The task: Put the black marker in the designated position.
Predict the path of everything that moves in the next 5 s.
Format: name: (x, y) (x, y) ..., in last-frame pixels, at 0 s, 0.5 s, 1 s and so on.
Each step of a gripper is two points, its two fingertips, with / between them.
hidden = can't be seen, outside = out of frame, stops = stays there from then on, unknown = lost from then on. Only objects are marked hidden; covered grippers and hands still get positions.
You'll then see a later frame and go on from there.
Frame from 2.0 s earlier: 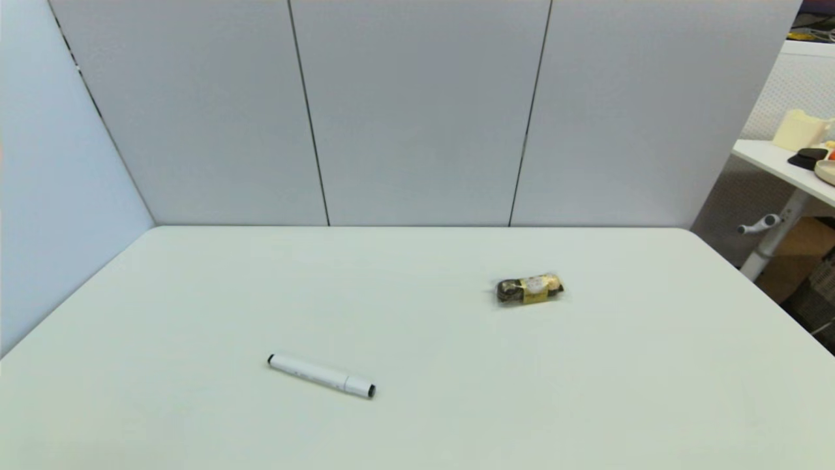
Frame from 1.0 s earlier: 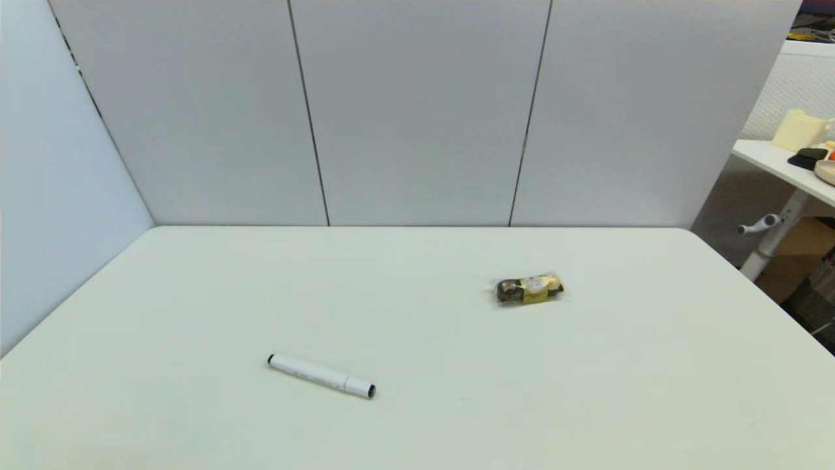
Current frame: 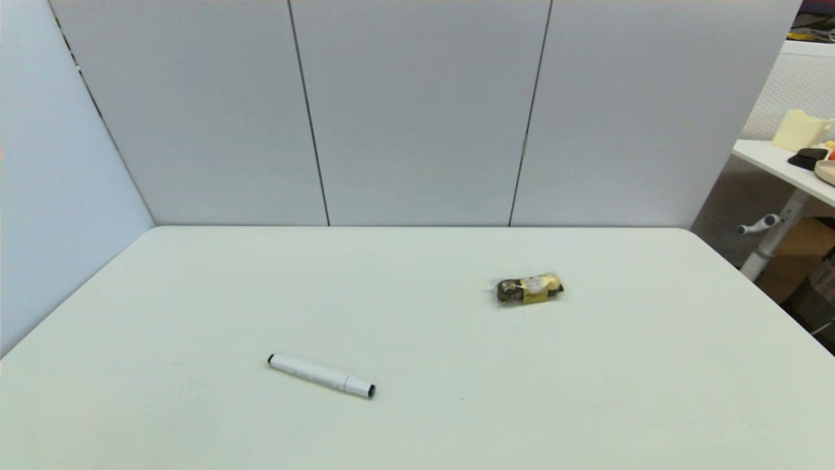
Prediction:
robot's left gripper: outside (10, 365)/(106, 397) (159, 300)/(191, 366) (253, 307)/(252, 377) (312, 317)/(305, 384) (329, 323)/(322, 390) (332, 329)/(326, 396) (334, 331)/(328, 400) (332, 337)/(326, 407) stops

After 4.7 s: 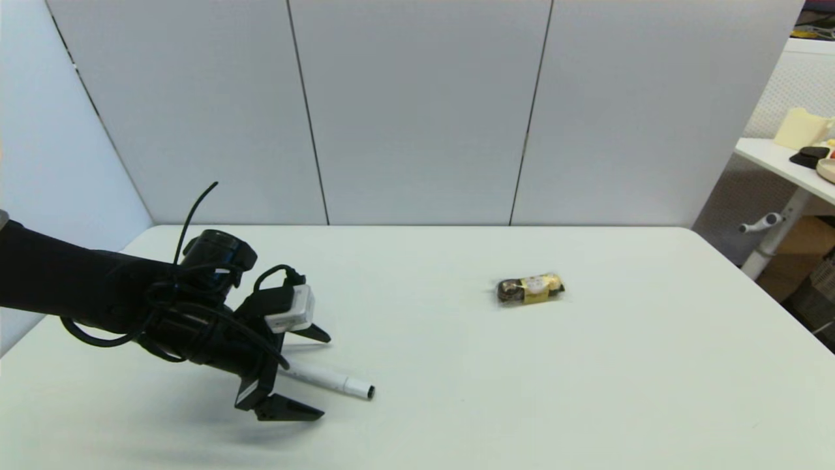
white marker with black ends: (321, 376) (321, 376) (321, 376) (323, 374) (331, 357) (355, 314) (402, 281) (430, 285) (436, 297) (432, 304) (430, 302)
robot's left gripper: (332, 341)/(326, 412) (332, 342)/(326, 412) (333, 344)/(326, 414) (333, 353)/(330, 388) (332, 367)/(332, 374) (357, 309)/(357, 316) (405, 268)/(406, 274) (431, 280)/(432, 285) (441, 300)/(441, 305) (439, 296)/(439, 302) (441, 290)/(442, 296)

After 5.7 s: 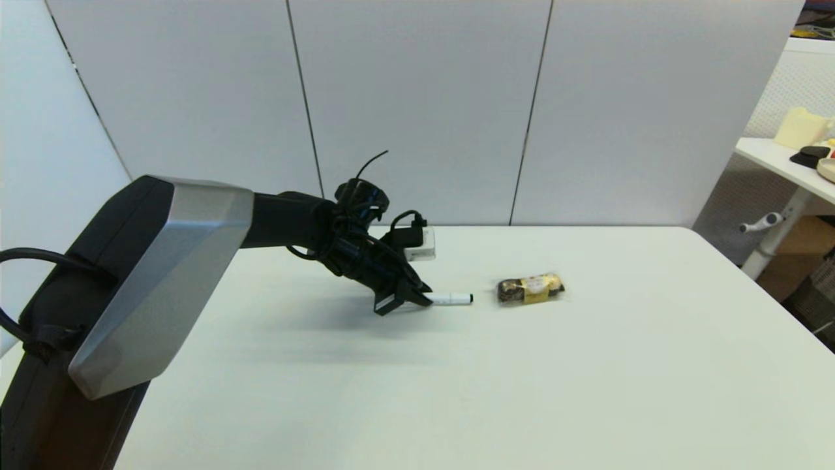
robot's left gripper: (434, 294)/(435, 299) (434, 294)/(434, 300) (432, 296)/(432, 301) (434, 279)/(433, 308) (412, 243)/(415, 289) (296, 259)/(314, 323) (138, 348)/(190, 423) (25, 421)/outside outside outside outside

